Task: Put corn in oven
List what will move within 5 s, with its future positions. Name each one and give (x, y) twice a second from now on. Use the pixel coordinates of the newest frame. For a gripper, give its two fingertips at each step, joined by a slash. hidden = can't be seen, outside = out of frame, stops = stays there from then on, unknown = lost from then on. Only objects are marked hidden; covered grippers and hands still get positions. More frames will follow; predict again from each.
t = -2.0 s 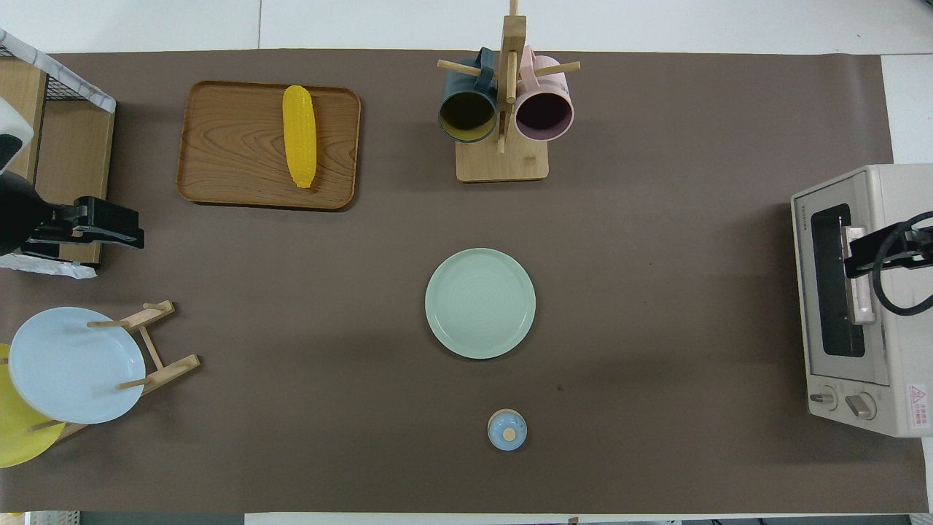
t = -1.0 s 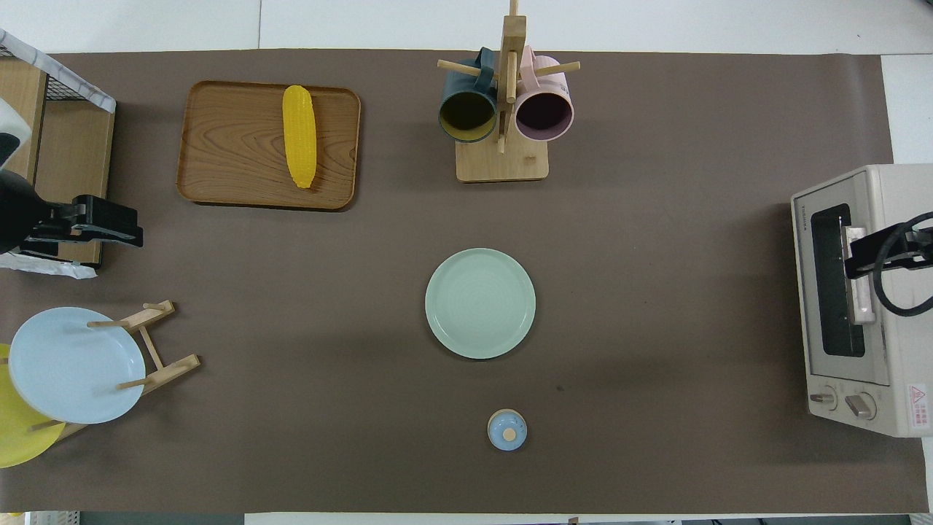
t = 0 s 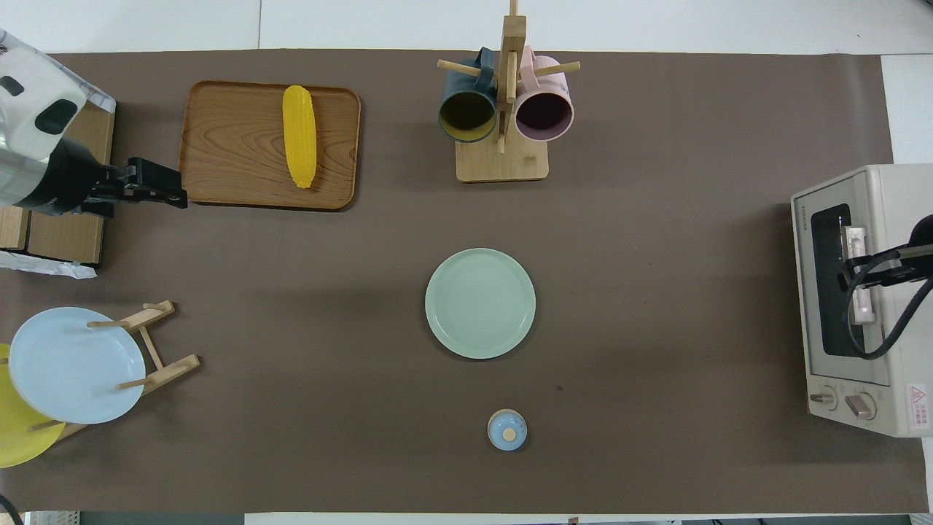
yellow corn cob: (299, 136) (299, 136) (299, 136) (299, 136) (299, 136) (299, 136) (298, 136) (297, 146) (328, 200) (392, 265) (458, 305)
toaster oven door with glass window: (840, 277) (840, 277) (840, 277) (840, 277) (840, 277) (839, 277) (830, 279) (805, 282) (789, 283) (776, 284) (765, 284)
robot's left gripper: (175, 194)/(105, 205) (251, 151)/(192, 158) (293, 122)/(241, 128) (304, 122)/(255, 128) (312, 115)/(264, 120) (312, 119)/(267, 123) (307, 118)/(278, 120) (298, 108)/(269, 113) (346, 191)/(313, 196) (432, 260)/(399, 264) (474, 279)/(443, 280)
robot's right gripper: (867, 279)/(846, 282) (856, 289)/(856, 289) (873, 288)/(872, 289) (875, 284)/(874, 284) (870, 284)/(869, 284) (869, 284)/(868, 284) (840, 284)/(839, 284) (795, 280)/(794, 280) (760, 274)/(760, 274) (731, 266)/(731, 266) (716, 269)/(716, 270)

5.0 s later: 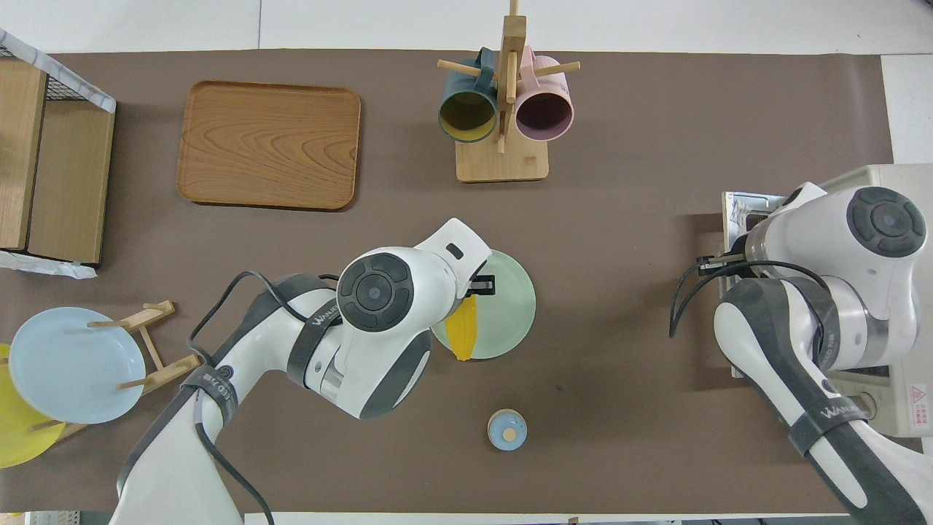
yellow corn cob: (458, 305) (475, 302) (475, 303) (475, 303) (475, 303) (475, 303) (475, 303) (475, 303) (475, 303) (476, 306) (480, 314)
robot's left gripper: (474, 279)/(443, 280) (487, 277)/(457, 277) (493, 278)/(455, 279) (476, 263)/(422, 267) (381, 231)/(319, 240) (212, 208)/(138, 216) (149, 257)/(69, 261) (147, 247)/(68, 252) (144, 245)/(63, 249) stops
robot's right gripper: (716, 269)/(716, 269) (707, 275)/(707, 275) (699, 278)/(698, 278) (687, 283)/(687, 283) (655, 286)/(643, 287) (620, 313)/(573, 319) (528, 334)/(470, 340) (406, 322)/(354, 324) (429, 314)/(394, 320) (441, 324)/(417, 329) (437, 326)/(434, 327)

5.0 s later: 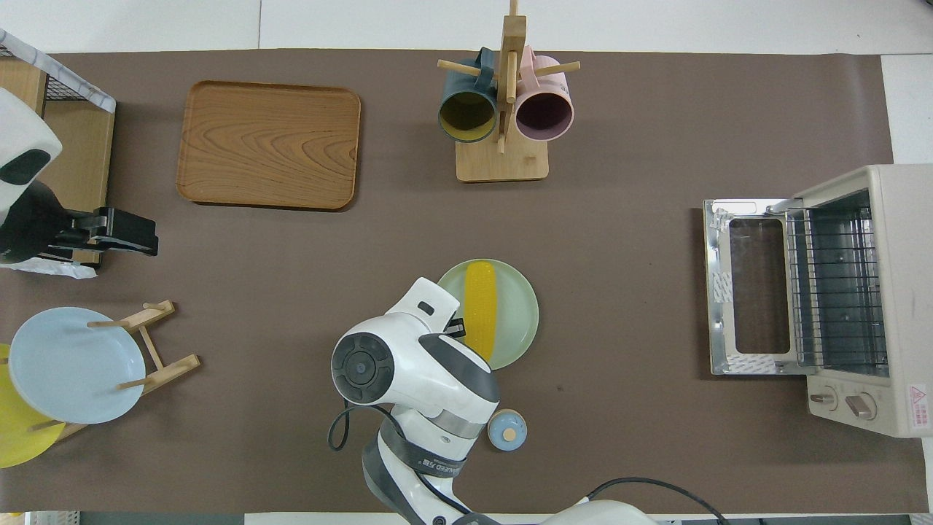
yellow corn cob: (480, 314) (506, 312) (537, 302) (607, 273) hidden hidden hidden hidden hidden (828, 268) hidden
light green plate: (484, 314) (506, 312) (541, 302) (612, 274) (705, 267) hidden (805, 267) (816, 268) (828, 268) stops
robot's right gripper: (437, 326)/(434, 327) (458, 321)/(456, 322) (488, 310)/(487, 310) (584, 281)/(582, 281) (663, 286)/(661, 286) (716, 279)/(714, 280) (749, 281)/(747, 282) (767, 286)/(765, 287) (779, 288)/(777, 289) (803, 290)/(775, 298) (813, 283)/(762, 299)

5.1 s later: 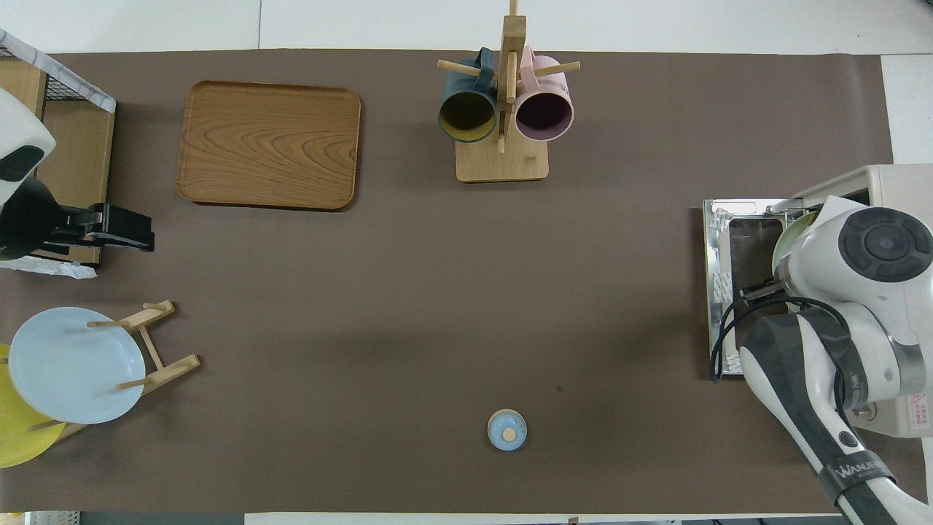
yellow corn cob: hidden hidden (831, 268) (831, 268) (831, 268) (831, 268) (840, 268) (854, 266) (863, 265) hidden hidden
light green plate: (828, 268) (828, 268) (828, 268) (828, 268) (828, 268) (828, 268) (836, 268) (853, 266) (872, 265) (883, 265) (883, 265)
toaster oven door with glass window: (755, 286) (755, 286) (755, 286) (755, 286) (755, 286) (755, 286) (760, 285) (780, 283) (812, 280) (840, 277) (840, 277)
robot's right gripper: (806, 280)/(759, 295) (722, 289)/(715, 292) (690, 311)/(690, 311) (686, 326)/(686, 326) (693, 330)/(693, 330) (702, 334)/(702, 334) (710, 334)/(710, 334) (750, 331)/(750, 331) (817, 334)/(816, 334) (862, 337)/(861, 337) (883, 333)/(882, 333)

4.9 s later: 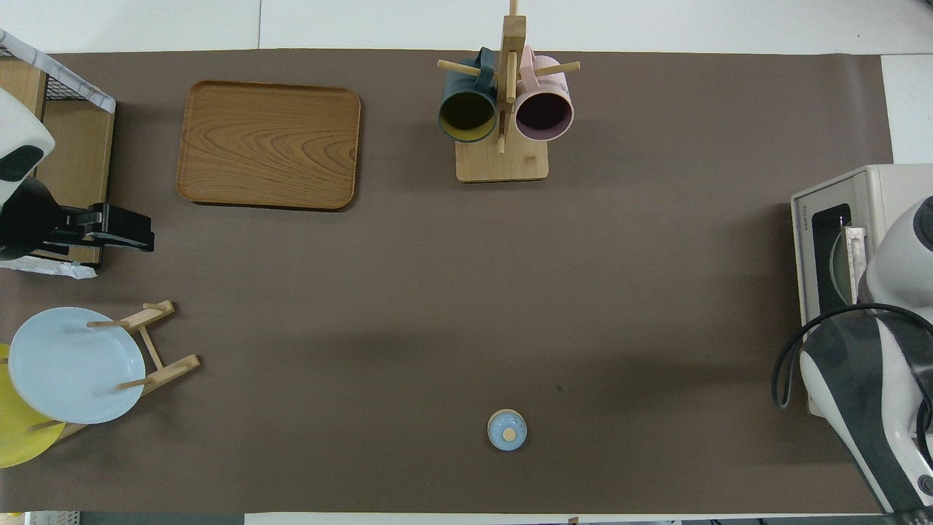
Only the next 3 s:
robot's right gripper: (877, 333)/(877, 334) (887, 333)/(886, 333) (901, 329)/(899, 330) (929, 311)/(865, 323) outside/(852, 299) (927, 266)/(843, 277) (930, 260)/(846, 270)

